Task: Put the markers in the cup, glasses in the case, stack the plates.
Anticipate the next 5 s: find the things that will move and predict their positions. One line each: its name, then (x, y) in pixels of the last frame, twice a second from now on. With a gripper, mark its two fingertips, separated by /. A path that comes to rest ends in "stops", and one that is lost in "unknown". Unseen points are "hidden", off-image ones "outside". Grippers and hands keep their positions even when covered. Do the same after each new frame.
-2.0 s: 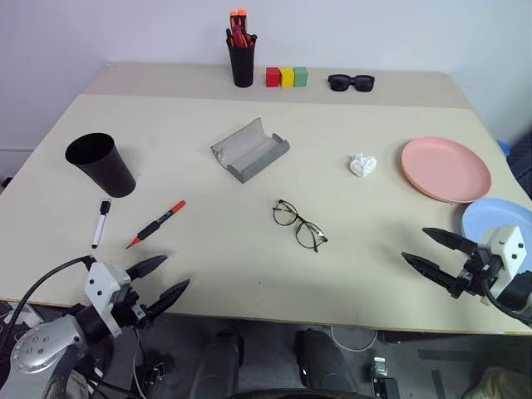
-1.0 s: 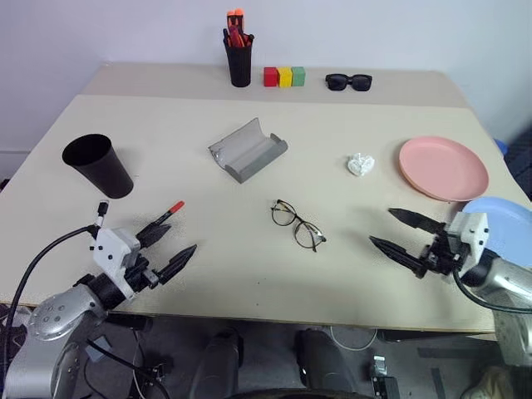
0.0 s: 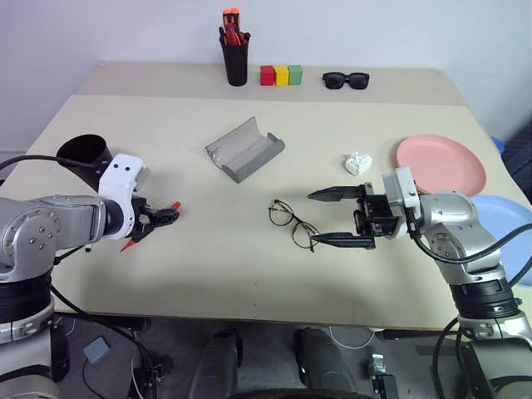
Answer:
red and black marker: (153, 225) (153, 225) (150, 224) (193, 176) (114, 83) (81, 99) (47, 115) (83, 145) (100, 153) (98, 156) (97, 156)
left gripper: (151, 201)/(180, 214) (139, 209)/(160, 219) (147, 222)/(153, 226) (192, 179)/(195, 183) (117, 91)/(124, 93) (88, 110)/(94, 111) (58, 129)/(65, 129) (75, 130)/(83, 128) (53, 126)/(92, 109) (98, 153)/(150, 152) (80, 210)/(128, 213)
right gripper: (307, 196)/(309, 237) (307, 195)/(308, 236) (308, 195)/(307, 236) (310, 190)/(307, 230) (301, 157)/(298, 196) (290, 159)/(289, 198) (279, 160)/(279, 200) (279, 162)/(278, 201) (280, 163)/(278, 201) (284, 174)/(284, 211) (281, 190)/(282, 226)

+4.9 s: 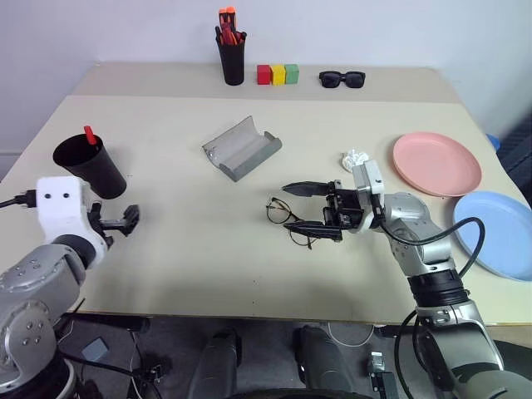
white marker with black cap: (91, 227) (91, 227) (91, 227) (99, 227) (139, 211) (147, 145) (35, 86) (21, 129) (48, 125) (77, 132) (79, 135)
left gripper: (84, 204)/(136, 206) (70, 225)/(105, 232) (81, 213)/(108, 219) (93, 211)/(107, 214) (137, 203)/(144, 205) (144, 143)/(151, 144) (38, 96)/(46, 96) (27, 137)/(34, 136) (52, 135)/(59, 133) (77, 139)/(84, 138) (74, 139)/(89, 136)
right gripper: (282, 188)/(283, 224) (282, 196)/(283, 231) (291, 197)/(291, 233) (297, 198)/(296, 233) (296, 192)/(294, 226) (303, 158)/(295, 190) (288, 137)/(278, 169) (286, 138)/(277, 169) (293, 138)/(283, 170) stops

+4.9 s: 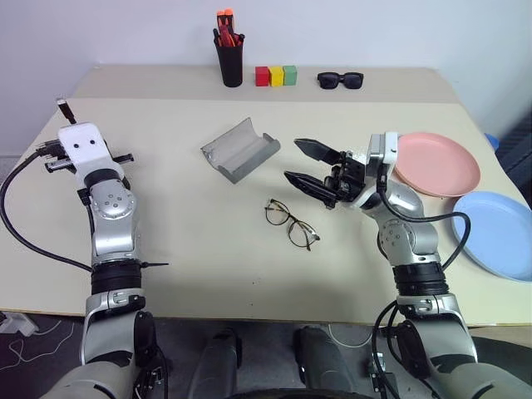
gray glasses case: (242, 151) (242, 151) (244, 150) (244, 150) (244, 150) (244, 151) (245, 151) (247, 159) (252, 174) (258, 178) (254, 174)
left gripper: (79, 141)/(86, 140) (54, 131)/(98, 121) (163, 101)/(214, 107) (208, 144)/(238, 160) (230, 160)/(254, 179) (241, 158)/(266, 177) (248, 160)/(262, 171) (242, 174)/(247, 179) (240, 191)/(244, 196) (244, 195)/(249, 200) (241, 192)/(245, 196)
right gripper: (293, 140)/(283, 172) (294, 145)/(285, 177) (332, 160)/(313, 179) (359, 180)/(337, 198) (372, 184)/(349, 202) (376, 182)/(352, 200) (377, 181)/(352, 200) (376, 183)/(352, 202) (374, 187)/(350, 206) (371, 198)/(349, 218) (368, 202)/(347, 223)

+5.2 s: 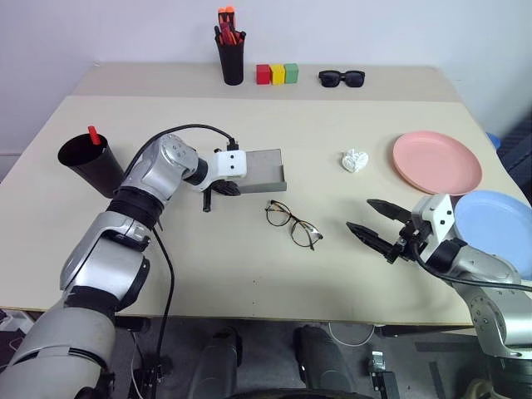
tortoiseshell eyeglasses: (293, 224) (293, 224) (293, 224) (293, 224) (293, 224) (292, 224) (288, 225) (285, 234) (283, 239) stops
left gripper: (237, 190)/(241, 194) (248, 177)/(249, 193) (261, 161)/(259, 191) (240, 200)/(242, 233) (216, 238)/(218, 273) (207, 253)/(211, 289) (210, 257)/(214, 292) stops
right gripper: (367, 200)/(346, 222) (338, 203)/(323, 226) (303, 207)/(293, 232) (297, 211)/(290, 234) (293, 213)/(287, 234) (290, 216)/(285, 239) (285, 214)/(282, 238) (281, 222)/(279, 234) (279, 227)/(277, 232) (282, 228)/(280, 233) (283, 219)/(282, 239)

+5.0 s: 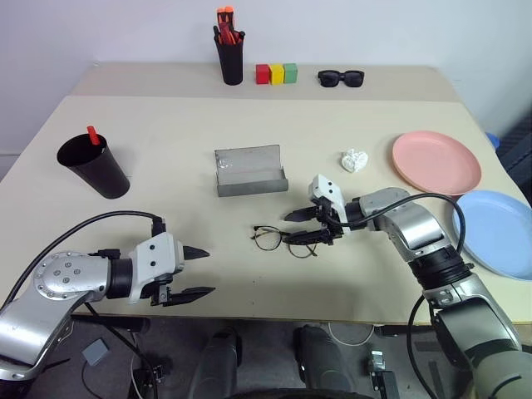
left gripper: (210, 254)/(216, 288) (212, 255)/(218, 289) (212, 256)/(218, 290) (212, 257)/(218, 291) (212, 258)/(218, 292) (212, 256)/(218, 289) (214, 252)/(220, 285) (212, 254)/(218, 287) (204, 259)/(209, 292) (197, 253)/(203, 288) (190, 245)/(199, 281)
right gripper: (283, 219)/(282, 239) (291, 201)/(288, 221) (286, 219)/(285, 237) (282, 227)/(281, 239) (278, 235)/(276, 241) (281, 226)/(280, 230) (292, 209)/(292, 216) (292, 212)/(293, 228) (279, 224)/(280, 246) (277, 228)/(278, 246) (280, 229)/(279, 239)

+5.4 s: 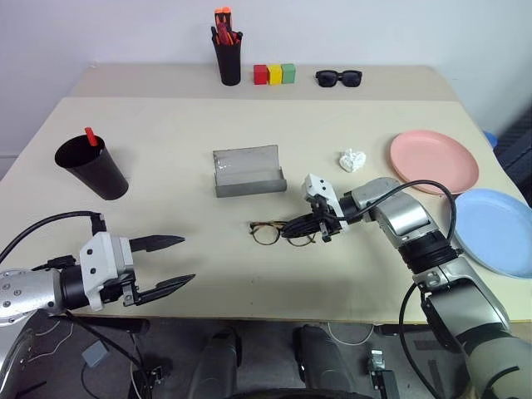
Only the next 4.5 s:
gray glasses case: (249, 171) (249, 171) (249, 171) (248, 171) (244, 172) (245, 172) (246, 173) (255, 176) (261, 180) (263, 183)
tortoiseshell eyeglasses: (283, 233) (271, 199) (255, 157) (242, 140) (235, 155) (238, 160) (252, 170) (264, 177) (271, 183) (271, 186)
left gripper: (185, 239)/(196, 275) (180, 221)/(196, 254) (173, 199)/(196, 228) (164, 185)/(188, 211) (170, 196)/(187, 226) (169, 200)/(188, 230) (163, 199)/(184, 229) (164, 197)/(185, 227) (169, 196)/(189, 226) (170, 195)/(190, 224)
right gripper: (282, 229)/(280, 234) (269, 196)/(268, 201) (254, 156)/(252, 161) (241, 139)/(239, 144) (232, 155)/(231, 160) (234, 161)/(233, 166) (246, 170)/(245, 174) (259, 176)/(258, 180) (266, 182)/(265, 187) (267, 186)/(266, 192)

